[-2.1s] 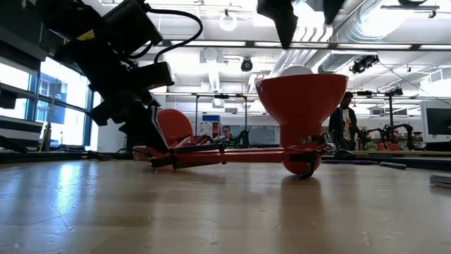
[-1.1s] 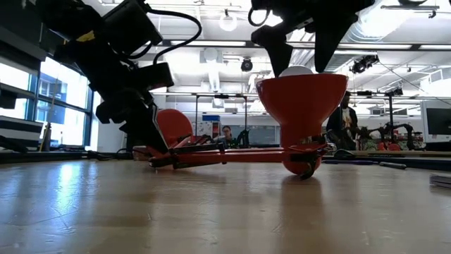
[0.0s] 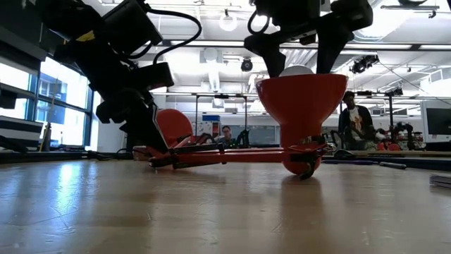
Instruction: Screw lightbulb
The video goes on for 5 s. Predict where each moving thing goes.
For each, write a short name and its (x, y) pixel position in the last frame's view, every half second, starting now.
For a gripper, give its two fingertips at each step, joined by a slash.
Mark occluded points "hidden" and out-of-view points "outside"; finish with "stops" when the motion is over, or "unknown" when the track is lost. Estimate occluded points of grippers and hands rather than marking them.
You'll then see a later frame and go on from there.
red desk lamp: (259, 130) (259, 130) (259, 130) (259, 129) (257, 127) (257, 127) (256, 126) (257, 126) (259, 123) (258, 121) (258, 119)
white lightbulb: (297, 92) (297, 92) (297, 92) (297, 92) (295, 88) (295, 87) (293, 86) (294, 85) (295, 83) (292, 79) (290, 76)
robot's right gripper: (319, 83)/(278, 90) (317, 83)/(275, 90) (316, 86)/(282, 93) (308, 84)/(283, 93) (298, 80)/(284, 89) (291, 80)/(286, 89) (290, 91)/(293, 99) (284, 93)/(307, 100) (280, 92)/(315, 98) (267, 73)/(306, 83) (274, 70)/(311, 80)

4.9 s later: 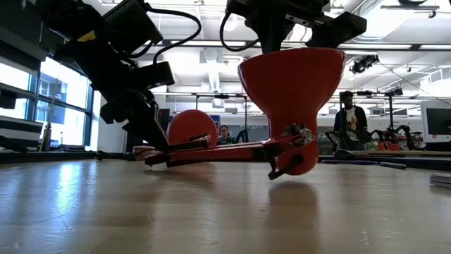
robot's left gripper: (168, 149)/(168, 149) (168, 149)/(168, 149) (168, 150)/(168, 150) (170, 141)/(170, 141) (169, 71)/(169, 71) (174, 47)/(174, 47) (188, 113)/(181, 110) (193, 120)/(177, 115) (235, 130)/(221, 136) (230, 151)/(213, 157) (214, 155)/(195, 159)
robot's right gripper: (274, 70)/(311, 80) (274, 70)/(309, 81) (264, 63)/(310, 81) (262, 17)/(286, 46) outside/(261, 20) outside/(280, 17) outside outside outside outside outside

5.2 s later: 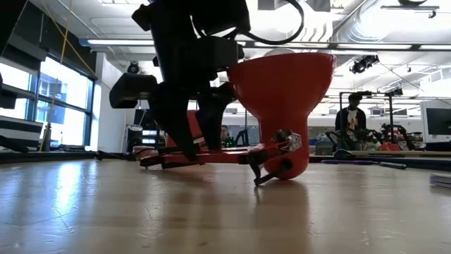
red desk lamp: (249, 122) (251, 126) (225, 90) (230, 127) (233, 138) (233, 138) (233, 138) (237, 140) (237, 140) (234, 131) (231, 123)
white lightbulb: (281, 80) (285, 81) (267, 39) (302, 92) (311, 108) (311, 108) (311, 108) (309, 114) (309, 114) (308, 101) (307, 88)
robot's left gripper: (208, 159)/(187, 163) (218, 173)/(204, 178) (208, 109)/(201, 110) outside (213, 57)/(213, 56) (185, 113)/(174, 112) (175, 137)/(160, 139) (183, 140)/(170, 145) (194, 136)/(180, 142) (190, 147)/(176, 153) (185, 152)/(181, 154)

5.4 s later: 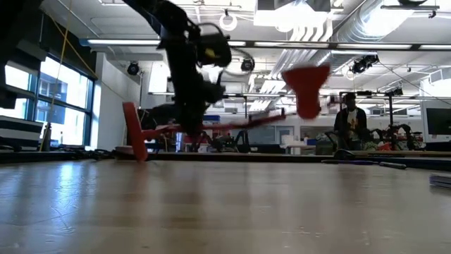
red desk lamp: (229, 116) (227, 90) (224, 64) (230, 62) (236, 60) (236, 60) (235, 60) (235, 60) (234, 60) (226, 60) (224, 60)
robot's left gripper: (197, 135)/(193, 137) (217, 71)/(217, 71) (234, 76)/(235, 76) (237, 96)/(242, 99) (242, 91)/(251, 93) (233, 78)/(239, 79) (234, 76)/(240, 79) (239, 72)/(246, 73) (213, 47)/(221, 50) (174, 29)/(176, 26) (155, 23)/(155, 18)

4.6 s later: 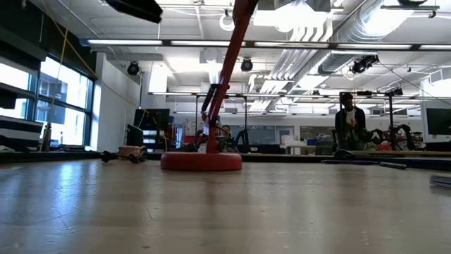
red desk lamp: (224, 60) (224, 60) (224, 60) (224, 60) (224, 60) (224, 60) (224, 60) (203, 60) (162, 64) (156, 72) (166, 99)
robot's left gripper: (163, 22)/(165, 17) (149, 29)/(148, 26) (125, 20)/(125, 6) (124, 26)/(117, 9) (187, 62)/(185, 56) (230, 72)/(233, 86) (242, 74)/(243, 78) (236, 55)/(236, 56) (176, 67)/(173, 67) (173, 84)/(170, 84) (175, 133)/(171, 134)

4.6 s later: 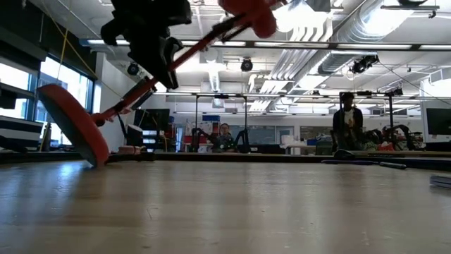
red desk lamp: (156, 73) (168, 103) (180, 133) stops
robot's left gripper: (174, 87)/(171, 87) (175, 139)/(171, 140) (170, 156)/(162, 157) (188, 127)/(174, 127) (203, 67)/(208, 53) (204, 48)/(210, 33) (211, 58)/(216, 40) (209, 64)/(217, 48) stops
robot's right gripper: outside outside outside outside outside/(323, 4) (304, 65)/(297, 70) (304, 79)/(291, 85) (309, 102)/(296, 107) (304, 106)/(292, 108) (301, 112)/(290, 113) (298, 112)/(290, 112)

